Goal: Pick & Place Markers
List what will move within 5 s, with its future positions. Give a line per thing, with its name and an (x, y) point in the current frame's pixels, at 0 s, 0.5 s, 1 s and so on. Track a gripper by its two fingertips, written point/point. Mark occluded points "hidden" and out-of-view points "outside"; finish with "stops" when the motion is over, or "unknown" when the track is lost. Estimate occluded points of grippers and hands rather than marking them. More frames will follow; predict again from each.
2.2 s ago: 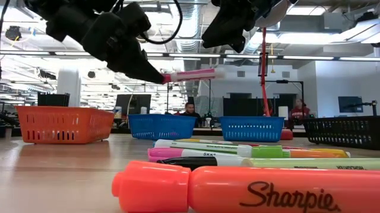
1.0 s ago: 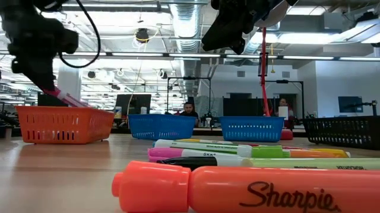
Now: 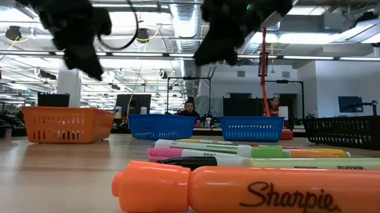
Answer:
yellow-capped marker: (205, 142) (205, 142) (205, 142) (203, 142) (188, 132) (169, 110) (169, 102) hidden hidden hidden hidden
robot's left gripper: (101, 80)/(102, 74) (116, 70)/(115, 64) (116, 71)/(116, 65) (119, 69)/(118, 63) (123, 66)/(122, 59) (129, 64)/(129, 61) (129, 63)/(130, 60) (132, 64)/(133, 59) (158, 61)/(151, 52) (172, 124)/(163, 121) (171, 141)/(164, 140)
robot's right gripper: (196, 59)/(197, 64) (204, 99)/(204, 103) (207, 132)/(206, 132) (206, 140)/(206, 140) (194, 149)/(194, 149) (158, 96)/(159, 96) (166, 104)/(169, 104) (159, 85)/(161, 87) (204, 21)/(204, 26) (215, 28)/(216, 31) (215, 32)/(216, 35)

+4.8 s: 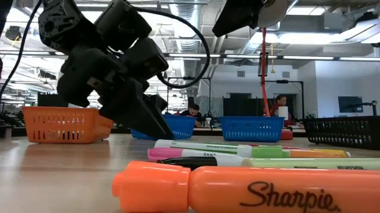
thin blue-capped marker: (193, 144) (197, 144) (200, 144) (204, 144) (203, 144) (198, 143) (193, 143) (186, 142) (181, 142) (169, 120) hidden
red Expo marker: (292, 151) (295, 151) (297, 150) (298, 150) stops
robot's left gripper: (170, 138)/(162, 137) (168, 160)/(161, 161) (181, 115)/(179, 113) (195, 106)/(190, 103) (193, 109)/(189, 107) (191, 111)/(187, 109) (170, 133)/(167, 133) (174, 131)/(170, 131) (177, 146)/(176, 148) (160, 119)/(159, 120) (156, 103)/(157, 104)
robot's right gripper: (215, 32)/(216, 35) (215, 32)/(216, 35) (215, 32)/(216, 35) (237, 58)/(237, 60) (240, 134)/(236, 132) (230, 155)/(225, 150) (215, 139)/(212, 135) (196, 134)/(196, 131) (200, 135)/(199, 132) (193, 133)/(195, 131) (171, 121)/(177, 121)

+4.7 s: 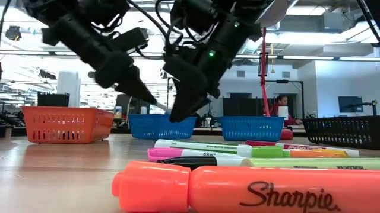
red Expo marker: (301, 149) (301, 149) (301, 149) (301, 149) (301, 149) (308, 149) (309, 149) (314, 122) (340, 91) hidden hidden
robot's left gripper: (155, 100)/(155, 101) (155, 107)/(156, 108) (152, 107)/(156, 109) (152, 107)/(156, 109) (154, 108)/(157, 109) (159, 104)/(161, 104) (159, 104)/(162, 104) (159, 103)/(163, 103) (160, 103)/(163, 103) (163, 99)/(166, 97) (154, 79)/(149, 70)
robot's right gripper: (176, 125)/(180, 125) (175, 126)/(182, 127) (182, 131)/(188, 132) (224, 104)/(228, 106) (262, 126)/(266, 125) (265, 137)/(270, 136) (266, 151)/(270, 150) (289, 120)/(290, 119) (310, 96)/(312, 95) (313, 109)/(317, 107) (222, 74)/(225, 76)

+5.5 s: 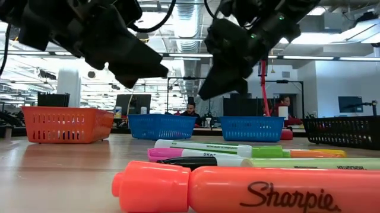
green Expo marker: (221, 150) (221, 150) (219, 150) (218, 149) (203, 129) (180, 95) (93, 70) (70, 99) (65, 111) hidden hidden
magenta-capped marker: hidden hidden hidden hidden hidden (228, 144) (226, 143) (223, 141) (219, 139) stops
robot's left gripper: (165, 71)/(159, 61) (185, 108)/(180, 102) (181, 134)/(173, 132) (184, 143)/(178, 144) (179, 153)/(174, 154) (165, 105)/(162, 104) (76, 68)/(72, 64) (59, 98)/(59, 98) (62, 113)/(61, 114) (102, 80)/(101, 76) (124, 64)/(121, 59)
robot's right gripper: (200, 93)/(202, 97) (206, 78)/(208, 82) (221, 72)/(223, 77) (224, 69)/(226, 74) (224, 68)/(227, 74) (225, 69)/(227, 74) (228, 68)/(230, 74) (228, 65)/(231, 71) (229, 66)/(232, 71) (222, 64)/(225, 69) (208, 81)/(212, 83)

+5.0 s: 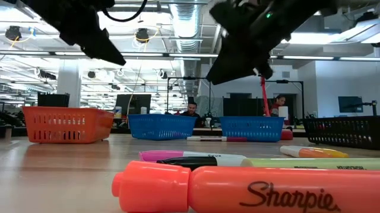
magenta-capped marker: (217, 139) (217, 139) (217, 139) (217, 139) (217, 139) (219, 139) (219, 139) (238, 131) (269, 113) (331, 91) (341, 109)
robot's left gripper: (125, 63)/(122, 58) (125, 67)/(122, 63) (128, 68)/(126, 63) (132, 80)/(131, 76) (135, 76)/(135, 71) (137, 74)/(136, 69) (137, 74)/(136, 68) (137, 74)/(136, 68) (137, 74)/(136, 68) (137, 73)/(137, 67) (149, 61)/(149, 55)
robot's right gripper: (208, 79)/(212, 82) (212, 102)/(216, 103) (194, 114)/(201, 114) (200, 120)/(204, 119) (196, 134)/(200, 132) (192, 144)/(195, 141) (190, 144)/(191, 143) (198, 141)/(199, 141) (221, 132)/(222, 131) (306, 83)/(306, 82) (306, 105)/(308, 105)

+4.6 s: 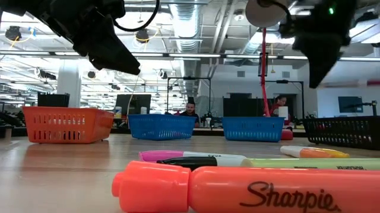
magenta-capped marker: (350, 84) (339, 116) hidden hidden hidden hidden hidden hidden hidden hidden hidden
yellow-capped marker: (317, 153) (317, 153) (317, 153) (317, 153) (317, 153) (317, 153) (302, 152) (297, 151) (216, 115) (184, 98) hidden
orange-capped marker: (309, 154) (309, 154) (309, 154) (309, 154) (309, 154) (309, 154) (287, 153) (267, 154) stops
robot's left gripper: (139, 71)/(138, 66) (150, 62)/(150, 56) (149, 61)/(150, 55) (149, 61)/(150, 54) (151, 58)/(152, 51) (163, 57)/(166, 51) (165, 56)/(168, 50) (166, 53)/(168, 45) (163, 46)/(163, 36) outside outside
robot's right gripper: (312, 86)/(312, 86) (312, 110)/(314, 110) (302, 106)/(309, 106) (279, 74)/(283, 84) (301, 96)/(304, 110) (315, 135)/(321, 139) (300, 161)/(305, 161) (293, 161)/(294, 160) (219, 121)/(221, 121) (171, 91)/(174, 91) (166, 106)/(173, 106)

